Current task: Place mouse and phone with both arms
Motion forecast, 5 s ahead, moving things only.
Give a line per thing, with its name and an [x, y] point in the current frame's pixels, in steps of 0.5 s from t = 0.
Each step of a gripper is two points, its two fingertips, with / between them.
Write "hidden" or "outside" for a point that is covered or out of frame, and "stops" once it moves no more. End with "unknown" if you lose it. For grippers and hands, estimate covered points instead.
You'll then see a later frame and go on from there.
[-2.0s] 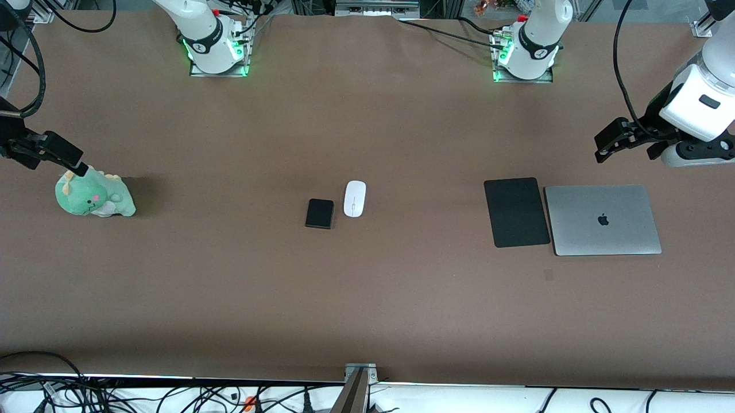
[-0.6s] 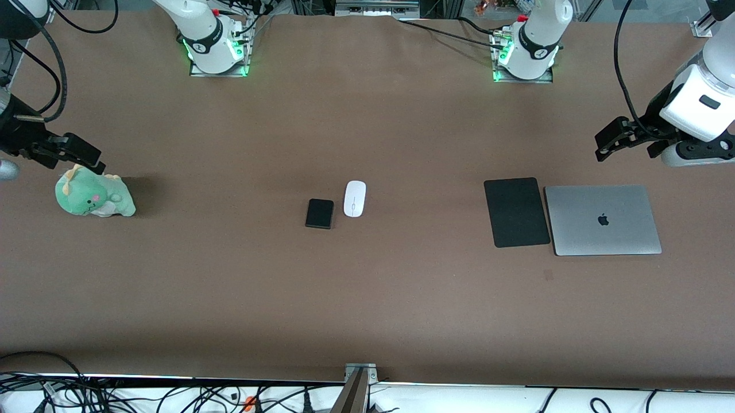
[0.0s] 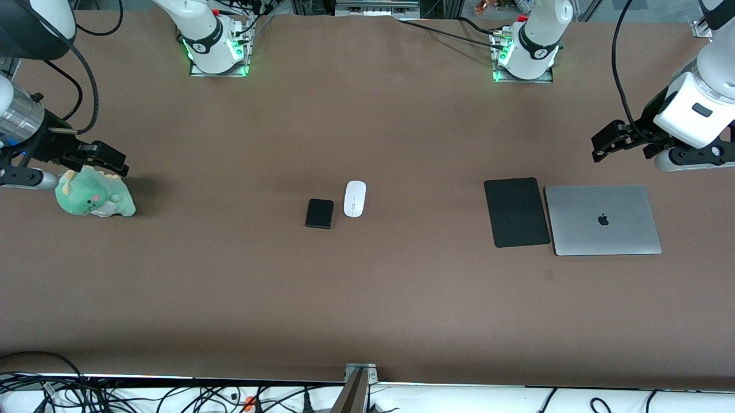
black phone: [319, 213] [319, 213] [319, 213] [319, 213] [319, 213] [319, 213] [319, 213] [319, 213] [307, 217] [257, 231] [208, 231]
robot's left gripper: [595, 157]/[643, 154] [592, 154]/[639, 151] [589, 156]/[635, 153] [588, 157]/[634, 154] [584, 158]/[630, 156] [564, 171]/[607, 169] [521, 180]/[561, 181] [469, 194]/[507, 193] [450, 198]/[486, 198] [421, 201]/[456, 203] [374, 194]/[406, 198]
robot's right gripper: [83, 168]/[124, 172] [107, 179]/[145, 183] [137, 192]/[174, 196] [188, 209]/[223, 214] [241, 217]/[274, 220] [289, 216]/[319, 220] [304, 217]/[333, 221] [308, 217]/[336, 221] [305, 219]/[330, 222] [251, 237]/[277, 236] [188, 241]/[214, 241]

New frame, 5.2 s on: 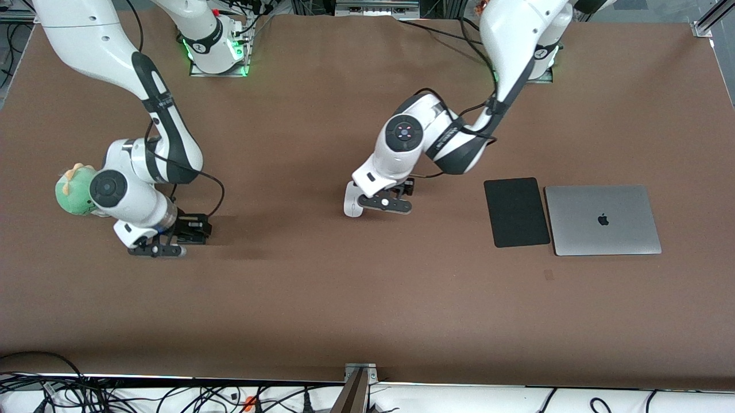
black phone: [192, 228] [175, 207] stops
white computer mouse: [355, 198] [355, 198] [355, 198] [355, 198] hidden hidden hidden [502, 212] [520, 215] stops
robot's left gripper: [364, 188]/[395, 193] [346, 191]/[376, 195] [339, 191]/[368, 196] [342, 194]/[369, 198] [347, 201]/[365, 203] [380, 215]/[400, 217] [444, 222]/[465, 223] [482, 215]/[502, 214] [511, 217]/[530, 214] [510, 217]/[540, 213] [522, 213]/[555, 209]
robot's right gripper: [179, 232]/[205, 233] [161, 212]/[185, 213] [161, 210]/[184, 211] [156, 211]/[185, 211] [148, 215]/[178, 215] [111, 210]/[145, 210] [66, 186]/[106, 185] [38, 151]/[83, 149] [25, 134]/[72, 133] [27, 134]/[76, 133] [33, 135]/[81, 134]

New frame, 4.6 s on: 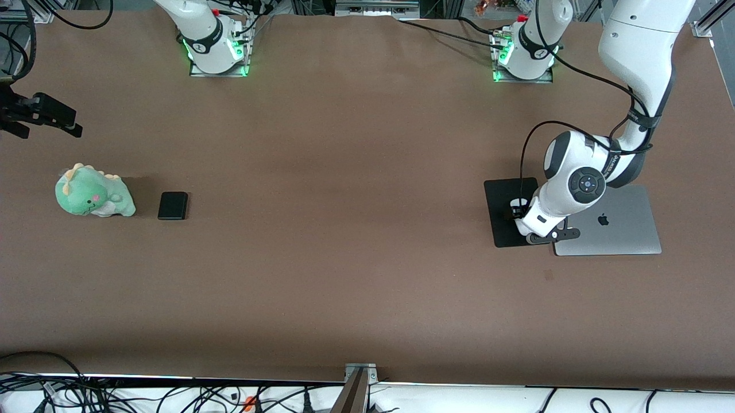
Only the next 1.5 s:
robot's left gripper: [510, 217]/[540, 213] [527, 209]/[561, 205] [562, 179]/[604, 172] [601, 159]/[646, 158]

